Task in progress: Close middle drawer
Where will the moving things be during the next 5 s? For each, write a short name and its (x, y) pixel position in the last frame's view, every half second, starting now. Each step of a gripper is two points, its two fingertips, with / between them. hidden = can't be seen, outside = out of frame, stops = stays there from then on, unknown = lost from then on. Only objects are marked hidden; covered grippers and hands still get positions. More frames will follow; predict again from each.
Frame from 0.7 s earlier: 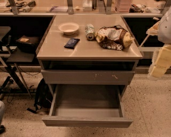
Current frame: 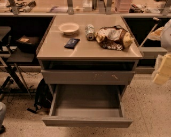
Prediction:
gray wooden drawer: (87, 103) (87, 103) (87, 103) (87, 103) (87, 103) (87, 103) (87, 103) (87, 103) (87, 103) (88, 101) (87, 99)
robot gripper: (148, 37)/(156, 85) (141, 54)/(144, 108) (134, 70)/(132, 132) (120, 93)/(118, 134) (106, 115)/(105, 136) (108, 116)/(106, 136) (119, 122)/(115, 136) (124, 125)/(118, 136) (129, 128)/(122, 136) (124, 124)/(117, 136) (121, 121)/(113, 136)

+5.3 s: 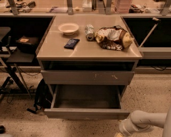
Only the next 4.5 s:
gray wooden drawer: (87, 97) (87, 94) (88, 93) (88, 93) (88, 93) (88, 93) (88, 93) (88, 90) (88, 86) (88, 86)
robot gripper: (119, 120)/(111, 136) (110, 116)/(105, 136) (107, 115)/(104, 136) (116, 112)/(110, 136) (128, 107)/(120, 133) (125, 107)/(118, 134) (118, 109)/(112, 136) (115, 107)/(110, 134) (113, 99)/(107, 126) (114, 98)/(109, 123)

